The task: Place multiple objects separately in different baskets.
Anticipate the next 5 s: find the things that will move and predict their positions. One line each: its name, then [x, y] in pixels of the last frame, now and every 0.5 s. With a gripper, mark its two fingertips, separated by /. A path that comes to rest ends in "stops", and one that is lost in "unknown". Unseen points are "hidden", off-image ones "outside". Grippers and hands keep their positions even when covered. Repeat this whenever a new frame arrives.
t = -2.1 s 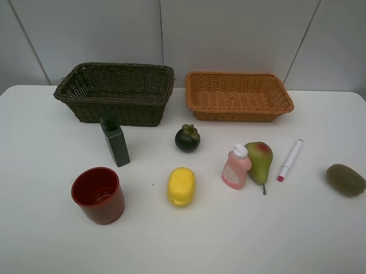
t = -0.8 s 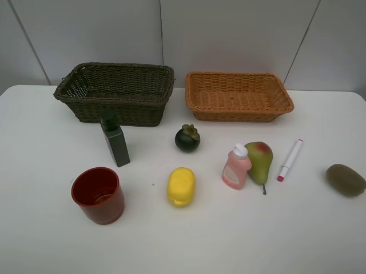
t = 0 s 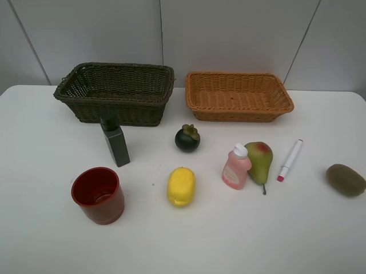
brown kiwi: [346, 180] [346, 180] [346, 180] [346, 180] [346, 180] [346, 180] [346, 180] [346, 180] [348, 180] [349, 172] [351, 162]
black robot gripper: outside outside outside outside outside [343, 174]/[365, 170] [347, 184]/[365, 177] [334, 192]/[365, 180] [327, 195]/[365, 181] [329, 184]/[364, 171] [331, 172]/[364, 160]

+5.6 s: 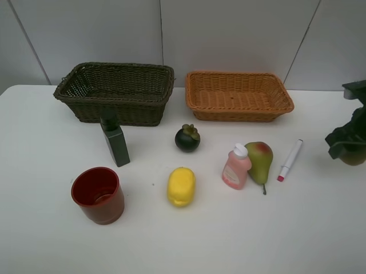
brown kiwi: [352, 152] [343, 76] [296, 76] [256, 83] [253, 97] [250, 96] [232, 90] [219, 93] [216, 96] stops
black robot gripper: [333, 158]/[363, 148] [322, 80]/[355, 72] [280, 79]/[307, 74] [244, 84]/[267, 83] [240, 99]/[263, 98] [241, 99]/[265, 97] [240, 97]/[273, 95] [242, 84]/[278, 86] [263, 86]/[304, 93] [282, 111]/[326, 124] [281, 131]/[321, 149]

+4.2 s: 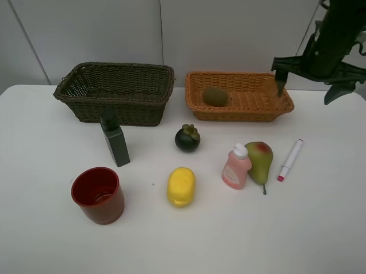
white marker with pink ends: [290, 160] [290, 160] [290, 160] [290, 160] [290, 160] [291, 161] [297, 140] [306, 96] [299, 43] [266, 57] [257, 67]
black robot gripper: [280, 96]/[326, 104] [283, 123]/[326, 141] [280, 137]/[318, 155] [276, 147]/[312, 164] [278, 153]/[306, 166] [285, 156]/[299, 163] [293, 136]/[302, 140] [301, 92]/[310, 96] [293, 41]/[303, 44] [261, 56]/[270, 56] [252, 67]/[261, 67]

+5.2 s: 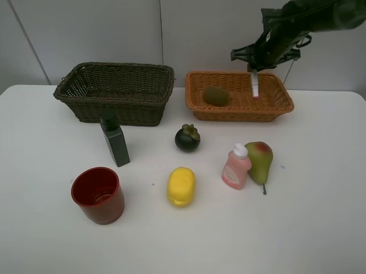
white marker with pink ends: [253, 72] [207, 69] [160, 66] [133, 69] [133, 79] [135, 86] stops
black robot gripper: [248, 71]/[257, 71] [202, 69]/[211, 69] [156, 66]/[164, 66] [130, 72]/[137, 71] [127, 83]/[141, 80] [122, 87]/[150, 79] [121, 77]/[155, 70] [136, 54]/[176, 45] [168, 55]/[212, 46] [197, 100]/[239, 83] [222, 141]/[261, 117]

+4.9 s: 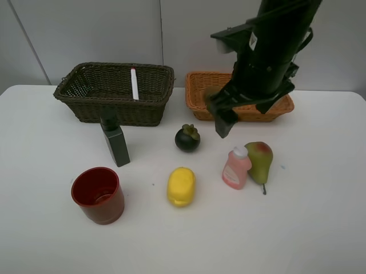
pink bottle with white cap: [236, 167] [236, 167] [236, 167] [236, 167] [236, 167] [236, 168] [236, 171] [235, 150] [226, 102] [210, 48] [171, 32]
black robot gripper: [222, 138]/[262, 113] [222, 161]/[259, 136] [222, 181]/[256, 156] [220, 188]/[253, 164] [216, 191]/[250, 166] [217, 187]/[248, 166] [225, 179]/[242, 167] [224, 156]/[241, 145] [215, 103]/[234, 94] [200, 47]/[220, 39] [160, 35]/[179, 28]

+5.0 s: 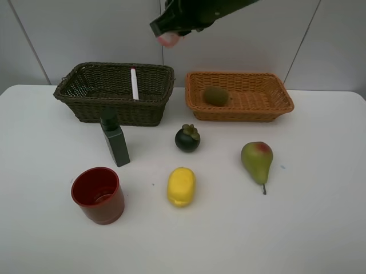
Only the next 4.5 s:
pink bottle with white cap: [173, 31] [151, 44] [150, 79] [150, 80] [151, 90] [151, 98] stops
black robot gripper: [162, 33]/[181, 27] [144, 52]/[159, 43] [142, 87]/[157, 78] [142, 88]/[157, 78] [141, 92]/[159, 83] [140, 96]/[161, 85] [139, 95]/[165, 83] [146, 79]/[173, 67] [166, 81]/[198, 67] [187, 97]/[224, 82]

